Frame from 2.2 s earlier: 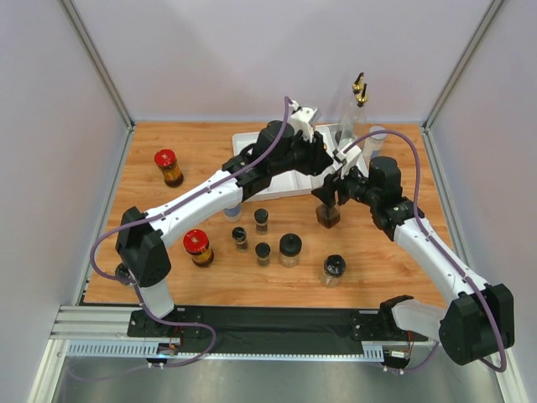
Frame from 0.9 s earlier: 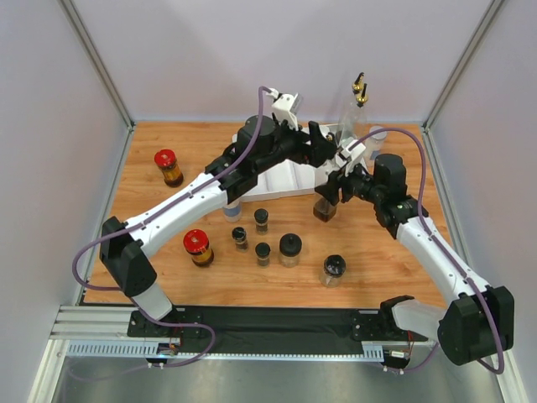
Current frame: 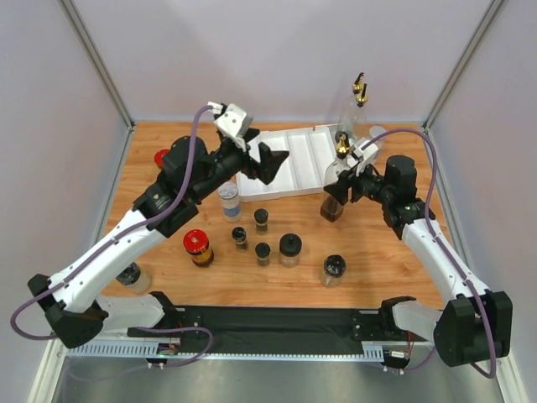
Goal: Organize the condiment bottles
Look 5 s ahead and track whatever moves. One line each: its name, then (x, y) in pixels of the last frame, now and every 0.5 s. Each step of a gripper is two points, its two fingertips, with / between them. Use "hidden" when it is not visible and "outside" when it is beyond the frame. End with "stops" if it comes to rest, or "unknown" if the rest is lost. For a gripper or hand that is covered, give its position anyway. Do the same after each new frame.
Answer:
glass bottle with gold spout and dark sauce: (336, 181) (342, 162) (352, 144) (357, 136) (357, 134) (356, 138) stops
robot's left gripper: (261, 131)/(289, 151) (191, 164)/(224, 182) (173, 171)/(208, 186) stops
robot's right gripper: (324, 186)/(336, 176) (331, 166)/(344, 157) (342, 146)/(357, 139) (349, 136)/(364, 132) (350, 132)/(365, 129) (348, 138)/(363, 135) (348, 139)/(363, 136) (348, 139)/(363, 136) (346, 139)/(367, 135) (346, 140)/(371, 135) (348, 141)/(375, 134)

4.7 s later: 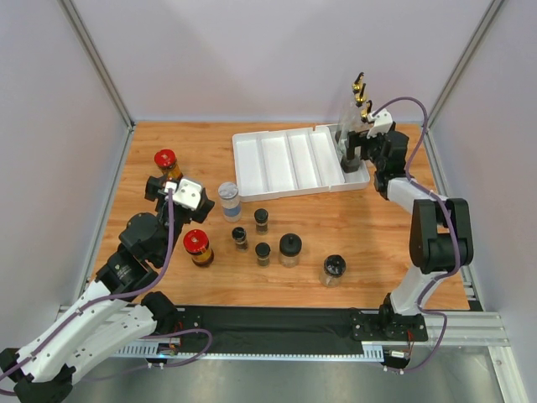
red-lidded sauce jar: (169, 167) (169, 167) (169, 167) (169, 167) (169, 167) (169, 167) (169, 167) (169, 167) (170, 167) (174, 165) (200, 148)
robot's left gripper: (170, 173)/(204, 187) (172, 173)/(206, 188) (179, 174)/(211, 189) (190, 177)/(220, 195) (197, 176)/(227, 193) (167, 175)/(197, 174) (161, 166)/(185, 153) (156, 171)/(178, 158) (157, 170)/(175, 160) (160, 161)/(180, 154) (186, 142)/(206, 139)
robot's right gripper: (347, 141)/(373, 134) (348, 147)/(376, 138) (346, 170)/(371, 155) (340, 189)/(362, 171) (338, 197)/(359, 179) stops

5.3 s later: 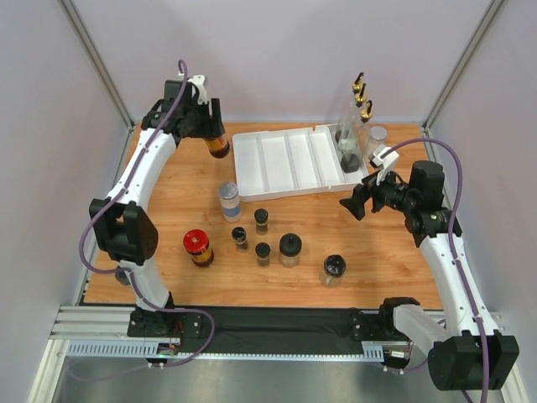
red-lidded sauce jar: (215, 139) (249, 142) (276, 140) (300, 137) (319, 135) (323, 140) (324, 144) (324, 147) stops
robot's left gripper: (204, 131)/(224, 130) (239, 131)/(258, 134) (277, 135)/(296, 141) (300, 128)/(318, 134) (311, 124)/(329, 128) (313, 129)/(331, 132) (315, 133)/(333, 136) (315, 136)/(333, 138) (321, 129)/(341, 133) (322, 114)/(344, 120) (274, 100)/(301, 111)

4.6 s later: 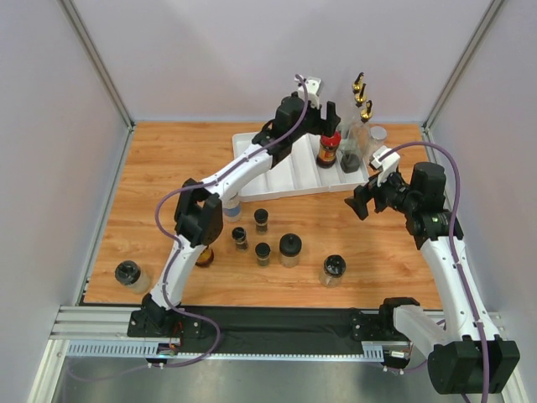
red-lidded sauce jar: (199, 248) (199, 248) (199, 248) (199, 248) (199, 248) (199, 248) (199, 248) (201, 251) (209, 250) (224, 239) (255, 217)
robot's left gripper: (317, 111)/(340, 118) (248, 107)/(276, 118) (185, 152)/(217, 163) (149, 173)/(185, 178) (113, 185)/(153, 180) (101, 188)/(140, 179) (97, 190)/(137, 180) (97, 191)/(136, 181) (95, 192)/(135, 181) (96, 191)/(135, 181) (99, 190)/(139, 180)
robot's right gripper: (345, 199)/(368, 179) (337, 213)/(353, 188) (322, 229)/(327, 198) (281, 235)/(276, 203) (234, 245)/(230, 214) (206, 257)/(207, 228) (192, 257)/(198, 230) (193, 255)/(197, 235) (205, 260)/(204, 240) (218, 250)/(213, 227) (249, 225)/(247, 200)

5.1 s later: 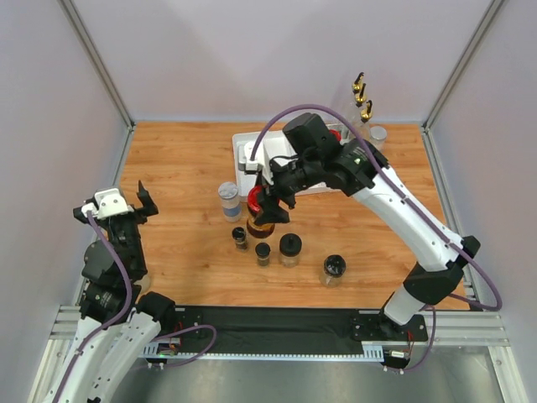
red-lidded sauce jar: (328, 149) (328, 149) (328, 149) (328, 148) (327, 147) (327, 146) (324, 141) (323, 133) stops
red-lidded sauce jar: (261, 212) (308, 192) (337, 172) (337, 162) (335, 161) (332, 159) (329, 156) (327, 148) stops
robot's left gripper: (100, 189)/(139, 180) (107, 186)/(146, 179) (112, 185)/(151, 179) (114, 185)/(153, 180) (116, 184)/(155, 179) (117, 183)/(156, 179) stops
robot's right gripper: (255, 220)/(254, 195) (300, 194)/(307, 173) (326, 172)/(340, 157) (327, 162)/(342, 149) (324, 156)/(340, 145) (322, 157)/(338, 146) (319, 154)/(334, 145) (316, 144)/(332, 135) (316, 141)/(332, 133) (317, 140)/(338, 130) (316, 136)/(338, 125)

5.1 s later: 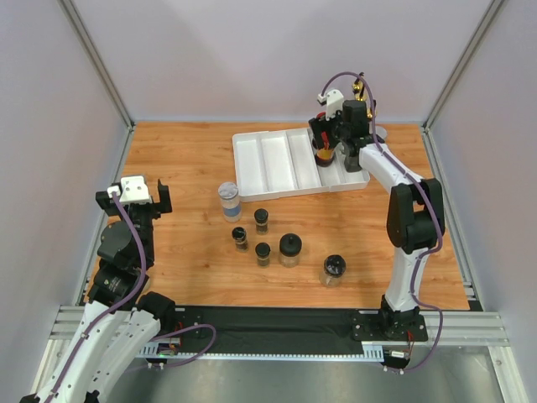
robot's left gripper: (120, 182)/(159, 179) (120, 182)/(159, 179) (123, 182)/(161, 180) (135, 181)/(172, 182) (156, 177)/(190, 182) (178, 176)/(210, 186) (185, 181)/(215, 192) stops
robot's right gripper: (316, 136)/(338, 124) (309, 134)/(330, 120) (303, 145)/(322, 127) (320, 190)/(337, 166) (362, 202)/(385, 185) (389, 199)/(413, 192) (396, 172)/(419, 168) (381, 157)/(403, 153) (375, 146)/(396, 144) (371, 140)/(392, 138) (370, 136)/(391, 135)

